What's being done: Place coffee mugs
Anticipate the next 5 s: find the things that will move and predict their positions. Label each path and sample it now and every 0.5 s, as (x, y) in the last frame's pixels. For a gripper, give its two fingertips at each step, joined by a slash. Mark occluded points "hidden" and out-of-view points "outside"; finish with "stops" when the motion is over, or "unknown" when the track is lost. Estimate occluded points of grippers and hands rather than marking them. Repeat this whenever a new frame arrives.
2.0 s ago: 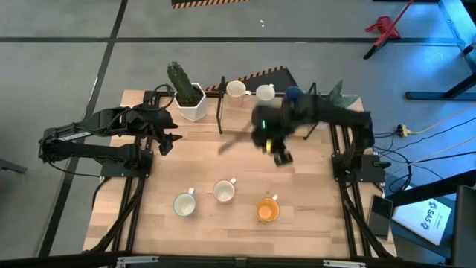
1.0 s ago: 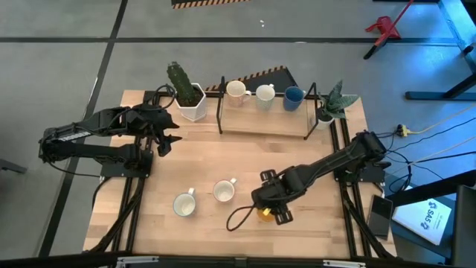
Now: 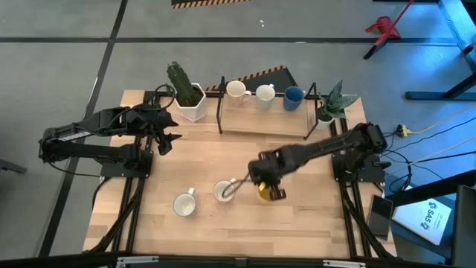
orange mug: (267, 191) (260, 132) (242, 116) (241, 118) stops
robot's right gripper: (265, 182)/(265, 182) (258, 125)/(258, 125) (242, 107)/(242, 107) (242, 108)/(242, 108) (241, 108)/(241, 108) (238, 108)/(238, 107) (241, 109)/(241, 109) (239, 109)/(239, 106) (239, 110)/(239, 107) (236, 103)/(236, 99) (233, 113)/(233, 109)

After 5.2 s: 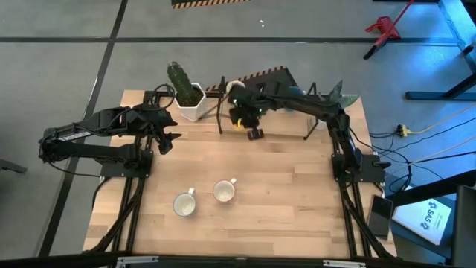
white mug with dark pattern: (224, 191) (224, 191) (224, 191) (224, 191) (224, 191) (225, 191) (232, 187) (247, 166) (260, 127) (263, 118) (263, 118)
robot's right gripper: (243, 123)/(242, 120) (253, 127)/(253, 126) (249, 120)/(249, 118) (236, 154)/(236, 152) (223, 179)/(219, 169) (227, 183)/(225, 176) (230, 182)/(230, 181) (252, 148)/(252, 147) (263, 112)/(263, 112) stops

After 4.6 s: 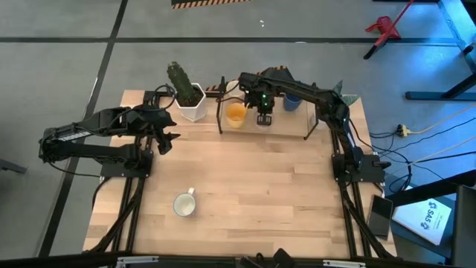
white mug with red pattern: (184, 204) (184, 204) (184, 204) (184, 204) (184, 204) (184, 204) (184, 204) (181, 203) (195, 191) (218, 177) (224, 173)
robot's left gripper: (177, 125)/(180, 134) (177, 125)/(180, 134) (177, 125)/(180, 134) (176, 125)/(180, 134) (176, 151)/(175, 160) (177, 173)/(176, 182) (179, 188)/(180, 198) (180, 190)/(181, 198) (193, 184)/(193, 184) (218, 166)/(218, 166) (226, 162)/(226, 164)
robot's right gripper: (265, 112)/(265, 112) (264, 113)/(264, 111) (264, 112)/(265, 108) (264, 110)/(265, 105) (261, 103)/(262, 99) (261, 103)/(261, 98) (261, 102)/(262, 97) (259, 110)/(259, 105) (261, 121)/(261, 115) (261, 133)/(262, 127) (261, 137)/(261, 131)

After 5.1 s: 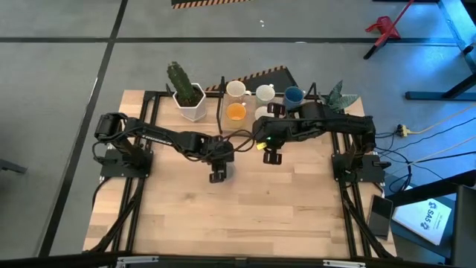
white mug with red pattern: (225, 173) (225, 174) (225, 175) (225, 175) (225, 175) (229, 174) (246, 170) (273, 150) (290, 130) (294, 122) (293, 122)
robot's left gripper: (226, 162)/(226, 165) (230, 162)/(230, 170) (211, 147)/(211, 157) (187, 129)/(188, 139) (182, 127)/(183, 136) (180, 124)/(182, 134) (179, 123)/(182, 132) (179, 122)/(181, 131) (178, 119)/(181, 129) stops
robot's right gripper: (261, 138)/(261, 132) (261, 146)/(261, 136) (245, 147)/(246, 136) (221, 166)/(220, 157) (224, 172)/(222, 163) (228, 169)/(227, 165) (239, 165)/(239, 165) (272, 140)/(272, 140) (292, 123)/(292, 123) (297, 114)/(297, 114) (296, 114)/(296, 114)

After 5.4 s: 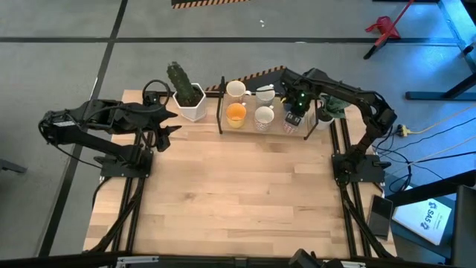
robot's left gripper: (178, 116)/(181, 125) (178, 116)/(181, 125) (178, 116)/(181, 126) (179, 114)/(182, 123) (178, 120)/(177, 130) (152, 111)/(150, 122) (172, 132)/(171, 141) (185, 147)/(184, 153) (188, 152)/(187, 159) stops
robot's right gripper: (297, 116)/(297, 115) (294, 114)/(297, 110) (289, 104)/(292, 99) (277, 84)/(278, 78) (300, 95)/(299, 86) (307, 108)/(309, 100) (311, 125)/(313, 118) (303, 135)/(304, 128) (296, 141)/(297, 135) (295, 150)/(295, 143) (294, 151)/(294, 145)

